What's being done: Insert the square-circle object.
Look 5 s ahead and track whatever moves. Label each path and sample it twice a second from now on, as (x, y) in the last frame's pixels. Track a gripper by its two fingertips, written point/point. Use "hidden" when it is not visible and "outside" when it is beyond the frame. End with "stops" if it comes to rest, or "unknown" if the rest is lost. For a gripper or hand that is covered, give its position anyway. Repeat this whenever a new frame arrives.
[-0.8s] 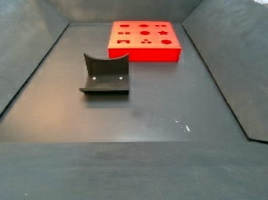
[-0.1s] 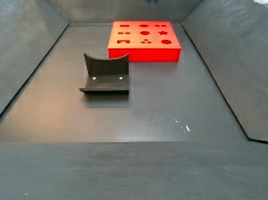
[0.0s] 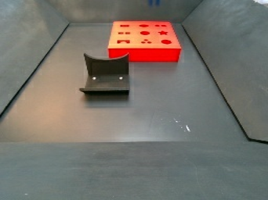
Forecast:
blue two-pronged square-circle peg: (154, 1) (158, 5) (161, 8) (162, 9) (161, 11) (161, 11) (161, 12) (161, 12) (162, 12) (162, 14) (162, 16)
robot gripper: outside outside (156, 5)/(169, 5) (156, 7)/(169, 6) (155, 8)/(168, 7) (155, 9)/(168, 8) (155, 9)/(168, 8) (155, 9)/(168, 8) (156, 9)/(169, 9) (155, 12)/(169, 11) (155, 15)/(168, 15)

